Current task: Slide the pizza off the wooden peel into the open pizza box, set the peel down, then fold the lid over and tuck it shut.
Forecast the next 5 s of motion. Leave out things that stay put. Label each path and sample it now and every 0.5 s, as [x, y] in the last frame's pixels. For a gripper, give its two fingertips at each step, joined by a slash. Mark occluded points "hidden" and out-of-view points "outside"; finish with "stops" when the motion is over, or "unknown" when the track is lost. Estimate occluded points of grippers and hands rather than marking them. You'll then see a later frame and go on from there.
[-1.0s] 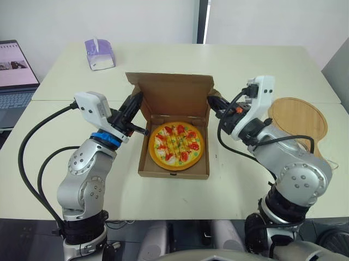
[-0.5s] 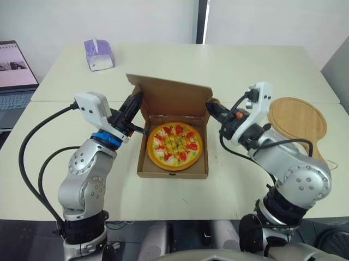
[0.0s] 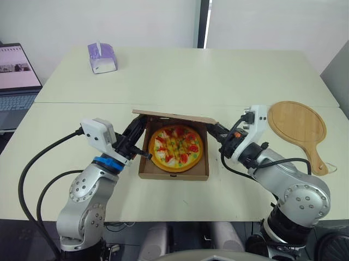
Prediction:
cardboard pizza box: [174, 145] [172, 146] [172, 146] [174, 129] [177, 130] [176, 141] [176, 145] stops
left gripper: [144, 114]/[146, 116] [139, 120]/[155, 130] [131, 139]/[151, 152] [92, 78]/[109, 89] [166, 71]/[167, 74] [166, 104]/[168, 107] [166, 124]/[168, 126] [167, 133]/[168, 135] [168, 135]/[170, 137] [169, 135]/[171, 138] [168, 140]/[169, 142]
right gripper: [209, 123]/[206, 125] [209, 131]/[193, 137] [211, 139]/[194, 149] [223, 141]/[208, 157] [226, 140]/[212, 158] [248, 124]/[234, 143] [236, 127]/[225, 151] [209, 140]/[201, 171] [208, 140]/[202, 173] [206, 139]/[201, 169] [202, 141]/[199, 171]

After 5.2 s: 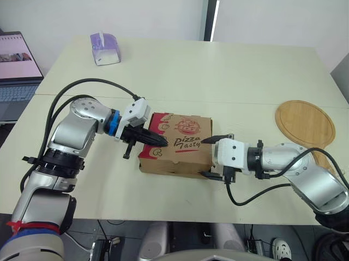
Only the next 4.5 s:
cardboard pizza box: [177, 145] [177, 144] [177, 143] [177, 143] [175, 143] [175, 144] [177, 144] [178, 144] [188, 144] [193, 142]
left gripper: [167, 142]/[168, 145] [165, 144]/[167, 146] [164, 145]/[165, 147] [163, 146]/[164, 148] [162, 147]/[163, 149] [157, 149]/[157, 151] [152, 146]/[153, 148] [148, 144]/[148, 146] [155, 144]/[155, 146] [151, 145]/[152, 147]
right gripper: [201, 142]/[198, 173] [207, 143]/[205, 166] [214, 145]/[211, 159] [217, 149]/[215, 155] [208, 158]/[208, 160] [201, 156]/[201, 159] [206, 150]/[206, 152] [211, 144]/[210, 145] [222, 144]/[221, 146] [228, 145]/[227, 147]

